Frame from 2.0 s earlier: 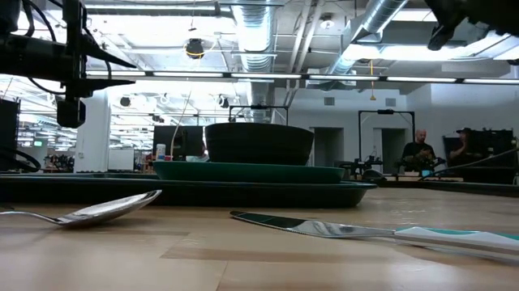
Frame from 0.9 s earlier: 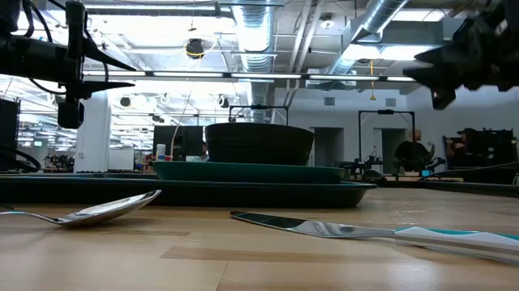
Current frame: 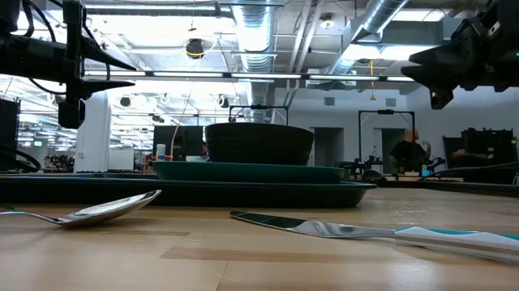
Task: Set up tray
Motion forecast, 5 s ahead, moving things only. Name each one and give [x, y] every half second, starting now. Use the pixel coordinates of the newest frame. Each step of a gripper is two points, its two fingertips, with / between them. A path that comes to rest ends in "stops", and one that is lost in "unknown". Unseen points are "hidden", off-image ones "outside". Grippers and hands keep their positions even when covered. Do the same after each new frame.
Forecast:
robot's left gripper: [135, 83]/[136, 71] [135, 83]/[136, 71] [134, 42]/[134, 30] [149, 43]/[153, 38] [199, 116]/[205, 114] [201, 154]/[205, 154] [201, 158]/[207, 158] [194, 181]/[199, 182] [198, 184]/[203, 185] [195, 184]/[195, 185] [189, 176]/[189, 176]
robot's right gripper: [407, 59]/[401, 70] [403, 71]/[398, 80] stops

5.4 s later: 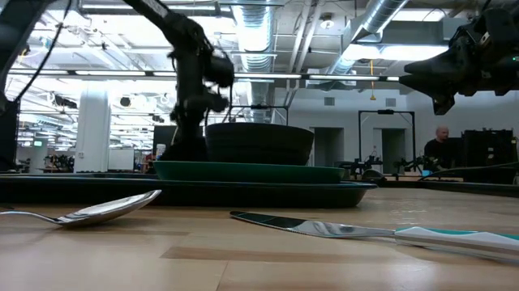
black cloth napkin: [183, 158] [143, 158] [109, 156] [70, 163] [56, 170] [54, 172] [54, 171] [61, 169] [74, 169] [88, 168] [116, 168]
robot's left gripper: [191, 147]/[191, 147] [151, 143]/[151, 143] [105, 146]/[105, 146] [73, 149]/[73, 149] [26, 177]/[26, 177] [48, 175]/[48, 175] [55, 170]/[55, 170] [120, 171]/[120, 171] [150, 170]/[150, 170] [144, 167]/[144, 167] [168, 160]/[168, 160]

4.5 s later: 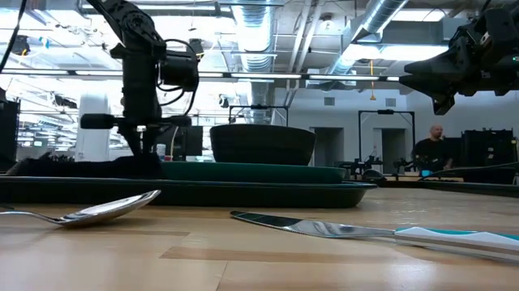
black cloth napkin: [88, 168] [116, 168] [129, 170] [120, 173] [114, 175] stops
robot's left gripper: [144, 167]/[144, 167] [168, 160]/[168, 160] [163, 160]/[163, 160] [143, 163]/[143, 163] [139, 172]/[139, 172] [143, 171]/[149, 171] [147, 171]/[159, 170] [169, 158]/[180, 155] [182, 111]/[189, 106] [153, 35]/[153, 23] [136, 15]/[135, 1]

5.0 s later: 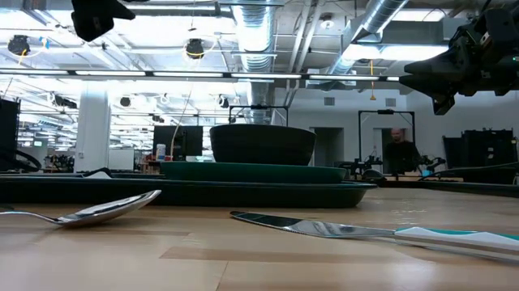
robot's left gripper: [136, 15]/[135, 1] [133, 9]/outside [116, 54]/[115, 38] [114, 58]/[115, 42] [81, 86]/[84, 73] outside outside outside outside outside outside

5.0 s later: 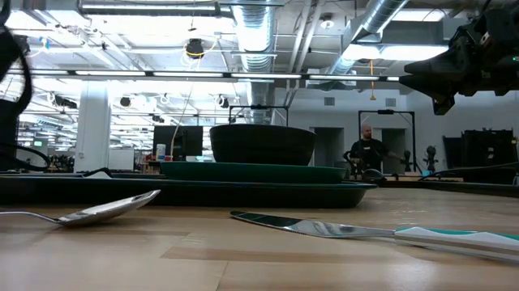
dark serving tray: [183, 192] [175, 190] [169, 188] stops
green plate: [253, 173] [247, 173] [242, 172] stops
black bowl: [263, 146] [256, 148] [251, 149] stops
metal fork: hidden hidden [57, 101] [80, 140] [96, 166] [102, 169] [108, 173] stops
robot's left gripper: outside [3, 95]/[3, 95] [79, 103]/[79, 103] [109, 148]/[109, 148] [111, 166]/[111, 166] [121, 175]/[121, 175] [123, 181]/[123, 181] [120, 182]/[124, 181] [122, 179]/[130, 176] [133, 159]/[140, 155] [147, 131]/[153, 125]

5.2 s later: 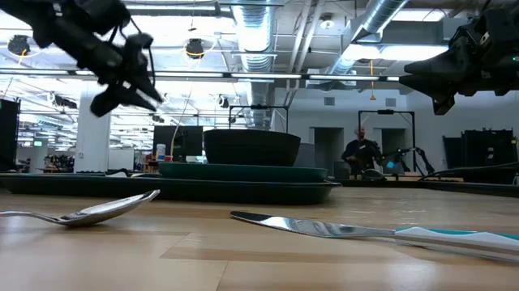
metal spoon: [63, 213] [63, 213] [63, 213] [63, 213] [63, 213] [63, 213] [63, 213] [64, 206] [68, 169] [72, 133] [75, 103]
robot's left gripper: [159, 108]/[163, 101] [162, 77]/[165, 68] [141, 54]/[142, 41] outside [43, 87]/[34, 69] [1, 125]/outside outside outside outside outside [64, 95]/[66, 92]

